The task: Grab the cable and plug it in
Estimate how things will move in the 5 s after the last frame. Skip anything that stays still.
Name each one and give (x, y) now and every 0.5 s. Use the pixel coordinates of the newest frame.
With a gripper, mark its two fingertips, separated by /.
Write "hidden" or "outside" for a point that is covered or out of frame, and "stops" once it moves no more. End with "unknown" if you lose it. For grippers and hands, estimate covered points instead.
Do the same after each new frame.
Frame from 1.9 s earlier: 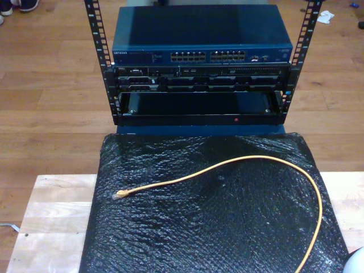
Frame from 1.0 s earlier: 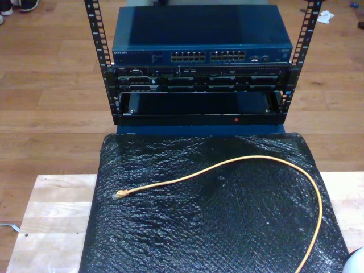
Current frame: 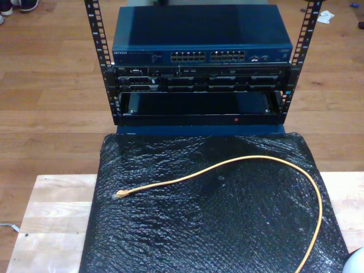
robot's left gripper: outside outside outside outside outside outside outside outside outside (24, 264)/outside (30, 258)/outside
robot's right gripper: outside outside outside outside outside outside outside outside outside outside (328, 103)/(317, 68)

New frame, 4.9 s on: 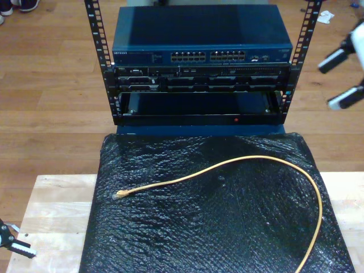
robot's left gripper: (29, 257)/outside (35, 259)/outside (36, 261)/outside stops
robot's right gripper: (340, 105)/(330, 70) (276, 106)/(267, 73) (223, 121)/(214, 90) (182, 149)/(173, 118) (152, 175)/(142, 146) (144, 194)/(136, 165) (141, 204)/(134, 175) (136, 201)/(130, 178) (136, 195)/(131, 179) (133, 191)/(129, 177) (134, 190)/(130, 179)

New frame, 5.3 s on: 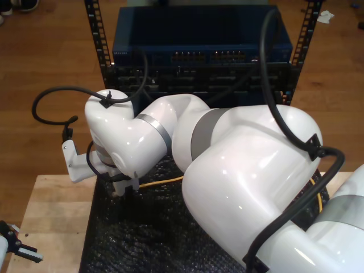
yellow ethernet cable: (245, 158) (245, 158) (245, 158) (245, 158) (245, 157) (251, 155) (271, 155) (295, 162) (312, 169) (318, 174) (319, 175)
robot's left gripper: (36, 262)/outside (36, 262)/outside (36, 262)/outside (36, 262)/outside (36, 262)/outside (37, 262)/outside (42, 260)/outside (61, 239)/outside (109, 216)/(96, 258) (148, 185)/(138, 222) (173, 157)/(168, 191)
robot's right gripper: (130, 192)/(127, 183) (131, 192)/(128, 184) (133, 192)/(130, 184) (132, 190)/(130, 182) (132, 188)/(131, 184) (133, 176)/(132, 172) (156, 156)/(155, 152) (176, 149)/(176, 145) (207, 145)/(207, 141) (223, 147)/(223, 143) (226, 140)/(226, 136)

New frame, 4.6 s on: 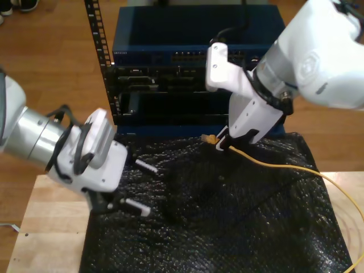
yellow ethernet cable: (320, 175) (318, 175) (317, 176) (315, 177) (312, 176) (311, 176) (311, 176) (310, 176) (310, 175) (309, 176) (300, 178)
robot's left gripper: (152, 177)/(144, 213) (177, 151)/(174, 185) (183, 124)/(184, 156) (185, 128)/(184, 157) (188, 131)/(186, 159) (189, 135)/(188, 155) (190, 139)/(190, 152) (190, 142)/(190, 151) (192, 144)/(192, 148) (196, 143)/(196, 146) (185, 137)/(185, 140)
robot's right gripper: (224, 145)/(224, 140) (226, 140)/(226, 136) (218, 144)/(219, 139) (215, 146)/(215, 142) (209, 150)/(209, 146) (207, 152)/(208, 148) (207, 152)/(207, 147) (208, 152)/(208, 147) (207, 158)/(206, 140) (210, 150)/(207, 113) (214, 134)/(212, 93)

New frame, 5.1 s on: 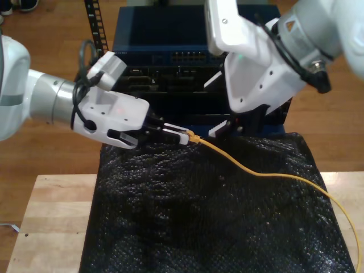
yellow ethernet cable: (298, 178) (283, 181) (268, 183) (258, 180) (252, 178) (248, 178) (247, 178) (246, 178) (246, 178) (249, 177) (251, 174)
robot's left gripper: (185, 138)/(184, 141) (163, 128)/(161, 130) (154, 129)/(151, 130) (148, 127)/(145, 129) (139, 117)/(135, 118) (133, 117)/(129, 118) (130, 114)/(125, 115) (131, 115)/(126, 116) (131, 116)/(126, 116) (132, 121)/(127, 121) (132, 121)/(127, 121)
robot's right gripper: (217, 132)/(213, 89) (219, 119)/(214, 69) (203, 114)/(195, 60) (166, 132)/(154, 75) (159, 136)/(147, 78) (153, 131)/(143, 78) (150, 124)/(143, 89) (149, 116)/(145, 93) (146, 116)/(142, 97) (145, 117)/(142, 99) (145, 118)/(142, 103)

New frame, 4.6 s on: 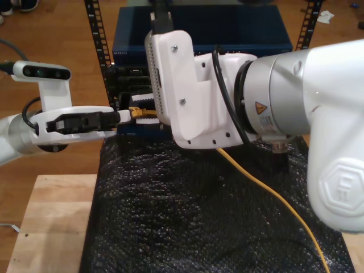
yellow ethernet cable: (249, 176) (251, 173) (253, 170) (258, 166) (266, 161) (273, 156) (300, 157) (320, 162) (326, 168) stops
robot's left gripper: (132, 121)/(127, 121) (131, 121)/(126, 121) (131, 121)/(126, 121) (133, 122)/(114, 121) (141, 121)/(101, 119) (144, 116)/(109, 116) (140, 95)/(114, 100) (120, 125)/(109, 139) (77, 160)/(62, 186) (10, 221)/outside outside
robot's right gripper: (145, 117)/(142, 100) (145, 118)/(142, 103) (145, 114)/(143, 106) (144, 114)/(143, 107) (138, 107)/(137, 100) (172, 87)/(172, 80) (226, 94)/(227, 89) (254, 117)/(255, 112) (266, 136)/(267, 132) (268, 144)/(268, 140) (269, 148)/(269, 144)

